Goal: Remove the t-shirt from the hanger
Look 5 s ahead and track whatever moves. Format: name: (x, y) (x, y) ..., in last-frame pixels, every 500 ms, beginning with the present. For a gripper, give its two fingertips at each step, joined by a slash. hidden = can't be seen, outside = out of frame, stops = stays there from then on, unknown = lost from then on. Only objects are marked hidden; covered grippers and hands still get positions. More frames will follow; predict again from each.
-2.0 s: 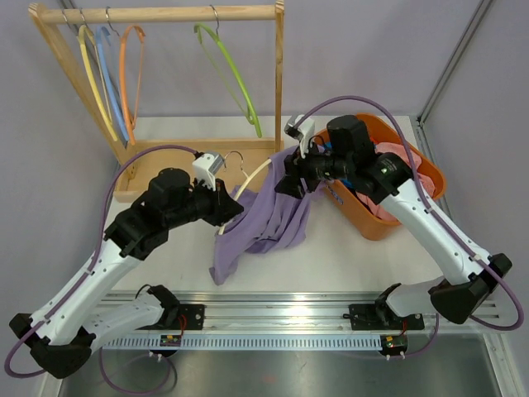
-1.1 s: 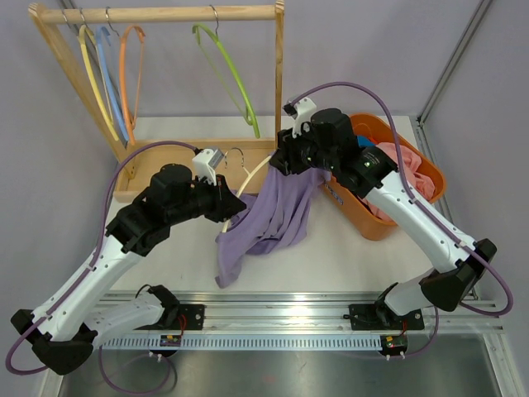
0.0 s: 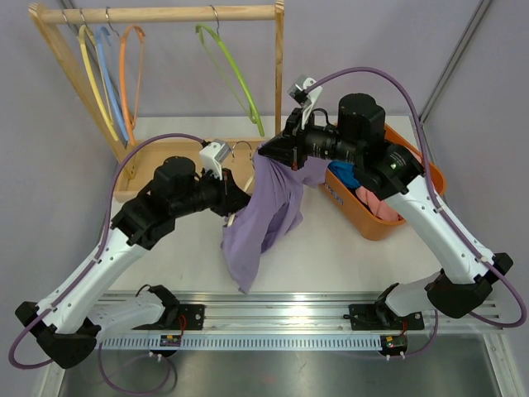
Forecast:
purple t-shirt: (266, 207) (266, 216) (268, 227) (271, 230) (272, 230) (272, 233) (271, 237) (270, 242) (276, 241) (279, 238) (280, 236)
cream hanger: (266, 177) (266, 184) (271, 203) (275, 208) (278, 208) (278, 211) (277, 215) (278, 215) (284, 209) (288, 207) (291, 206)
robot's left gripper: (250, 198)/(252, 199) (247, 202)/(249, 203) (244, 216)/(245, 218) (244, 220)/(245, 222) (246, 216)/(247, 219) (246, 218)/(247, 221) (247, 214)/(248, 216) (248, 209)/(251, 213) (220, 192)/(240, 201) (222, 213)/(240, 208) (222, 207)/(229, 204)
robot's right gripper: (260, 149)/(260, 149) (265, 188)/(266, 184) (282, 209)/(275, 177) (272, 213)/(264, 189) (268, 206)/(265, 198) (268, 207)/(266, 203) (272, 217)/(267, 204) (273, 205)/(272, 201) (283, 201)/(284, 197) (285, 195)/(285, 191) (284, 192)/(285, 188)

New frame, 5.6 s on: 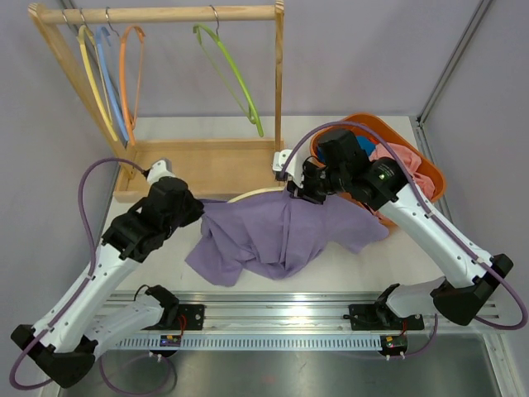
purple t-shirt: (282, 232) (285, 229) (289, 226) (293, 225) (289, 236) (286, 237) (286, 237) (279, 237) (270, 236) stops
cream hanger: (294, 205) (298, 197) (298, 188) (298, 184) (291, 216) (285, 218) (284, 218) (268, 220) (255, 220) (253, 216) (245, 217)
robot's left gripper: (200, 204)/(200, 204) (201, 215)/(201, 215) (212, 212)/(212, 212) (209, 207)/(230, 213) (227, 192)/(241, 213) (255, 207)/(261, 222) (260, 218)/(261, 221) (242, 221)/(243, 223) (237, 219)/(239, 219) (240, 213)/(241, 213) (235, 212)/(237, 213)
robot's right gripper: (292, 194)/(292, 190) (310, 181)/(312, 177) (312, 176)/(314, 172) (304, 176)/(305, 173) (290, 208)/(290, 204) (284, 208)/(283, 204) (284, 208)/(282, 204) (279, 211)/(277, 190) (283, 208)/(290, 191) (256, 206)/(269, 191) (261, 183)/(261, 183)

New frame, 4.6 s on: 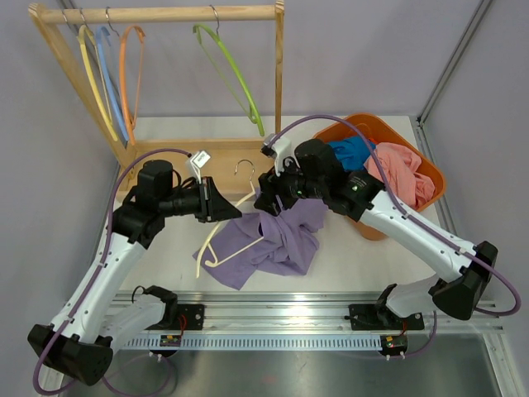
cream hanger: (253, 215) (244, 217) (234, 219) (225, 221) (228, 219) (235, 213) (245, 211) (255, 211) (266, 209) (276, 197) (291, 188)
robot's left gripper: (240, 212)/(241, 213) (232, 214)/(234, 215) (211, 223)/(212, 225) (203, 227)/(205, 229) (208, 221)/(209, 224) (219, 211)/(220, 214) (222, 206)/(223, 210) (227, 213)/(228, 216) (207, 188)/(225, 219) (168, 180)/(200, 201) (164, 187)/(196, 202)
robot's right gripper: (255, 205)/(267, 192) (267, 172)/(267, 172) (299, 173)/(299, 173) (302, 196)/(307, 184) (314, 190)/(313, 163) (297, 214)/(285, 188) (293, 213)/(287, 200) (300, 222)/(299, 219) (306, 222)/(306, 219) (314, 215)/(314, 213) (323, 208)/(324, 206)

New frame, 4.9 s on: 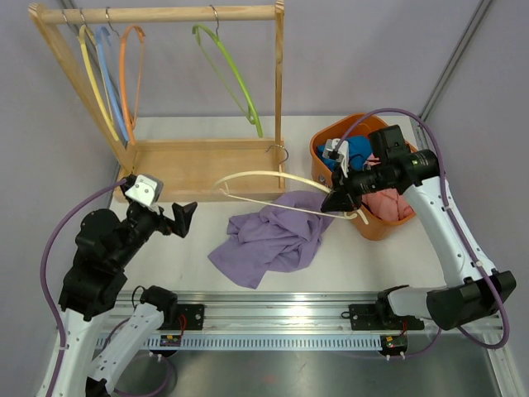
cream hanger: (289, 189) (301, 181) (306, 173) (309, 160) (308, 146) (302, 131) (295, 116) (286, 99) (277, 80) (269, 64) (270, 68)
robot's left gripper: (164, 186)/(196, 202) (167, 190)/(199, 204) (169, 192)/(200, 206) (169, 193)/(200, 205) (171, 195)/(202, 207) (171, 196)/(202, 208) (172, 197)/(202, 208) (172, 197)/(203, 208) (171, 198)/(202, 209) (174, 200)/(204, 210) (195, 207)/(221, 216)
robot's right gripper: (322, 208)/(322, 206) (330, 203)/(331, 202) (331, 195)/(333, 193) (331, 184)/(333, 182) (330, 169)/(332, 168) (328, 157)/(330, 156) (323, 142)/(325, 141) (297, 119)/(299, 118) (290, 89)/(293, 88) (282, 95)/(284, 94) (274, 112)/(298, 97)

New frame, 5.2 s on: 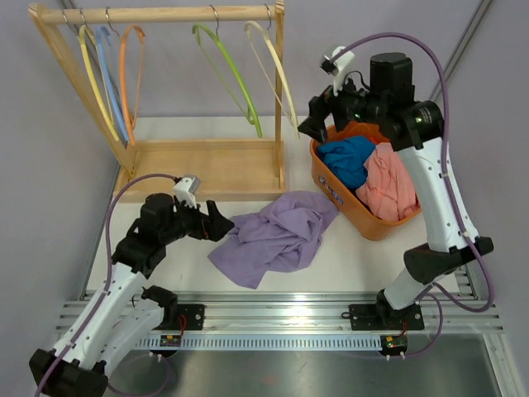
purple t-shirt: (274, 237) (274, 237) (275, 239) (277, 240) (279, 240) (276, 233) (280, 234) (302, 219) (333, 184) (363, 149) (391, 115)
robot's left gripper: (211, 218)/(233, 223) (252, 224)/(276, 234) (272, 242)/(281, 247) (277, 238)/(278, 238) (279, 227)/(279, 227) (284, 204)/(285, 204) (287, 177)/(288, 177) (258, 170)/(271, 185) (209, 180)/(237, 197) (196, 194)/(226, 208) (188, 198)/(219, 211)
robot's right gripper: (299, 128)/(318, 105) (324, 210)/(331, 184) (330, 226)/(337, 202) (329, 241)/(329, 213) (323, 242)/(315, 212) (296, 229)/(289, 200) (267, 231)/(260, 208) (279, 216)/(279, 214) (322, 169)/(322, 167) (356, 117)/(358, 115) (395, 69)/(397, 67)

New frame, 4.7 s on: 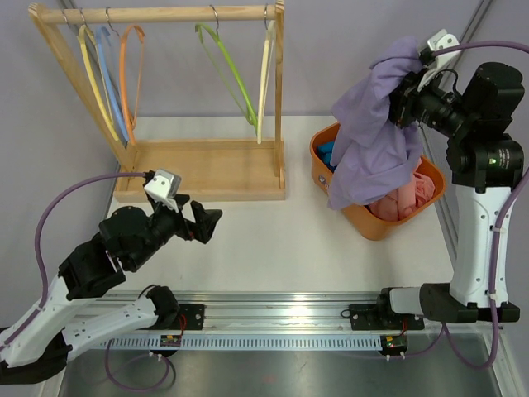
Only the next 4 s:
purple t-shirt: (378, 132) (399, 104) (387, 148) (384, 164) (386, 169) stops
robot's left gripper: (190, 197)/(221, 211) (188, 200)/(219, 212) (185, 204)/(216, 215) (187, 207)/(217, 218) (195, 213)/(225, 222) (197, 213)/(226, 221) (197, 209)/(227, 217) (194, 207)/(224, 214) (179, 208)/(209, 207)
robot's right gripper: (373, 94)/(375, 92) (407, 53)/(410, 52) (381, 120)/(382, 119) (361, 181)/(362, 181) (357, 179)/(369, 178) (372, 150)/(396, 143) (381, 129)/(410, 124) (393, 126)/(425, 127) (395, 142)/(428, 144)

